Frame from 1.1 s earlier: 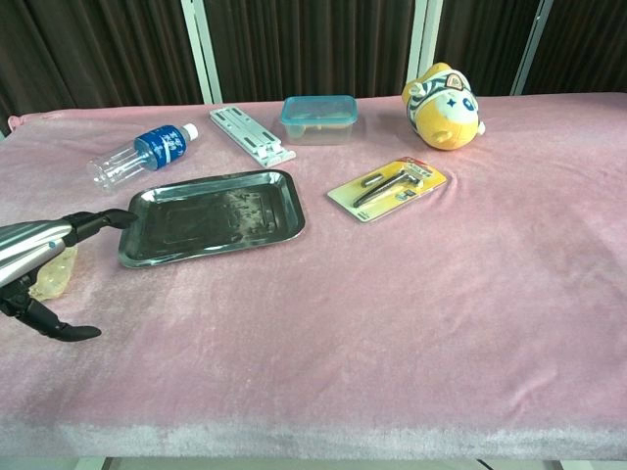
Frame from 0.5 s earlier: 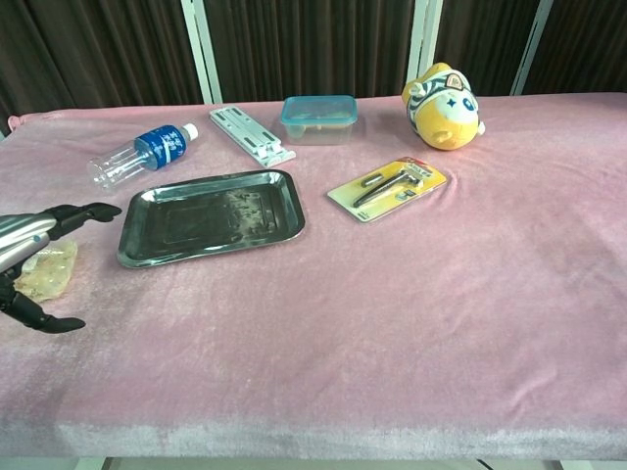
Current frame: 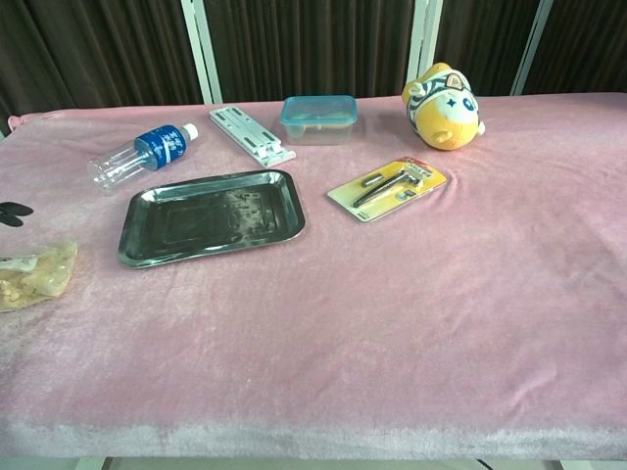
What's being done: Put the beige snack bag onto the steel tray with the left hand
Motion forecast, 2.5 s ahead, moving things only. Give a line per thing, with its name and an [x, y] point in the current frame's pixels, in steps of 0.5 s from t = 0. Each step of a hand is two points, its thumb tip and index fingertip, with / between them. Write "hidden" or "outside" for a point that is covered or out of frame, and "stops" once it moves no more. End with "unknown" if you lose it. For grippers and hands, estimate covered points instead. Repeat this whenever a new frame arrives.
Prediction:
beige snack bag: [27, 278] [27, 278] [40, 259] [110, 223] [183, 216] [182, 227]
left robot hand: [0, 319]/[32, 211] [0, 323]/[21, 238] [25, 280]/[31, 239] [107, 230]/[111, 193] [165, 219]/[186, 168] [124, 241]/[166, 159]

